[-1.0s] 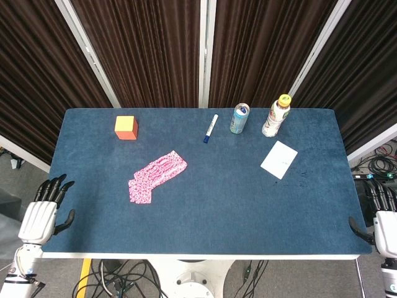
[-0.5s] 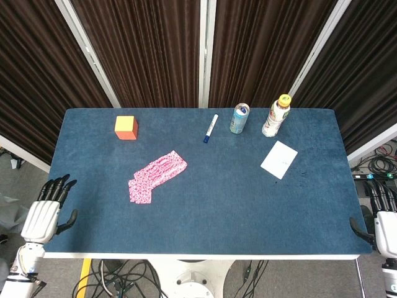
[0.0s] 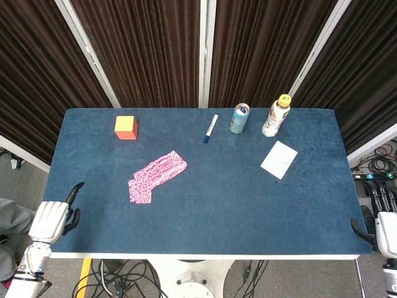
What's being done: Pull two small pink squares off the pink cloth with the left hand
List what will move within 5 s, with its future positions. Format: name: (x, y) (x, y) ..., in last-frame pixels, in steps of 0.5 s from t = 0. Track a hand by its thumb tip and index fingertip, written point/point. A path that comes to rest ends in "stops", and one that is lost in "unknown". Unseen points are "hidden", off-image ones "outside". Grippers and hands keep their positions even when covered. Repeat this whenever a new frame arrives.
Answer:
small pink patterned card: (136, 191) (136, 191) (136, 191) (136, 190) (128, 182) (113, 171) (109, 168) stops
small pink patterned card: (143, 192) (143, 192) (143, 192) (143, 192) (143, 192) (143, 192) (143, 192) (143, 192) (153, 200) (161, 215) (164, 221)
left robot hand: (78, 209)/(84, 183) (114, 220)/(125, 199) (130, 212)/(141, 194) (127, 209)/(137, 193) (119, 201)/(128, 186) (103, 188)/(110, 170) (115, 194)/(123, 177) (126, 204)/(136, 187) (138, 217)/(149, 202) (149, 235)/(162, 222) (152, 240)/(165, 227)

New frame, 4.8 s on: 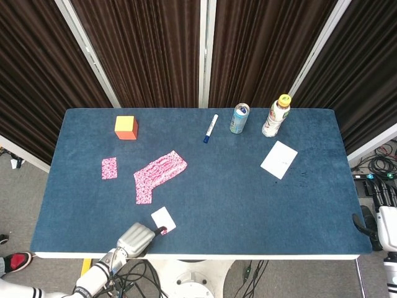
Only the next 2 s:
small pink patterned card: (164, 220) (165, 222) (168, 227) stops
left robot hand: (153, 241)/(166, 228) (150, 238)/(163, 225) (150, 240)/(163, 226) (126, 222)/(135, 201) (107, 207)/(113, 181)

